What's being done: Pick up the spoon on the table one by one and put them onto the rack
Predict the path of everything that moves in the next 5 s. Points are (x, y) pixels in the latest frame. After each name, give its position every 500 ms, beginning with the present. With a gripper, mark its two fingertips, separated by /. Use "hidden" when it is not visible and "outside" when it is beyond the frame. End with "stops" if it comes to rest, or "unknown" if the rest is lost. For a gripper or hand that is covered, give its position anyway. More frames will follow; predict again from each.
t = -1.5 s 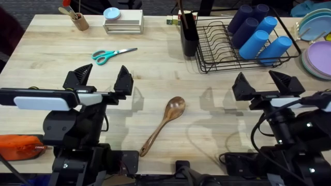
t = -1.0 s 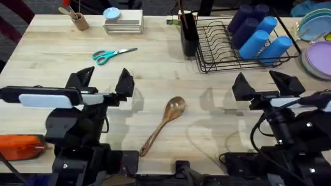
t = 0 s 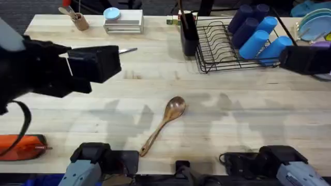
robot's left gripper: (71, 47)/(112, 50) (97, 62)/(132, 74) (111, 88)/(139, 115) (109, 88)/(137, 114) (119, 82)/(142, 106) (141, 90)/(160, 115) (154, 98)/(174, 120) (155, 109)/(172, 128) (154, 114)/(171, 130) (154, 115)/(170, 133) (151, 116)/(169, 132)

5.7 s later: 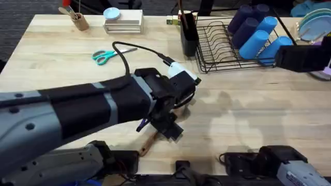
wooden spoon: (164, 123) (164, 123) (161, 122) (161, 119) (166, 106) (182, 75) (192, 35) (194, 17) (196, 15) (198, 13) (200, 16)
robot's left gripper: (149, 115)/(168, 131) (151, 116)/(167, 130) (158, 122)/(159, 124) (160, 121)/(160, 121) (165, 108)/(165, 108) (185, 76)/(185, 76) (191, 33)/(191, 33) outside outside outside (203, 15)/(203, 16)

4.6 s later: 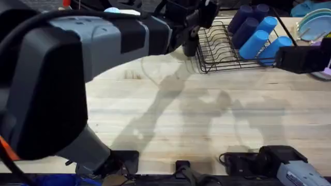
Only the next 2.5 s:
robot's left gripper: (212, 2)/(213, 2) (201, 19)/(201, 19) (199, 27)/(199, 27) (194, 25)/(203, 28) (183, 17)/(206, 27) (159, 20)/(186, 32)

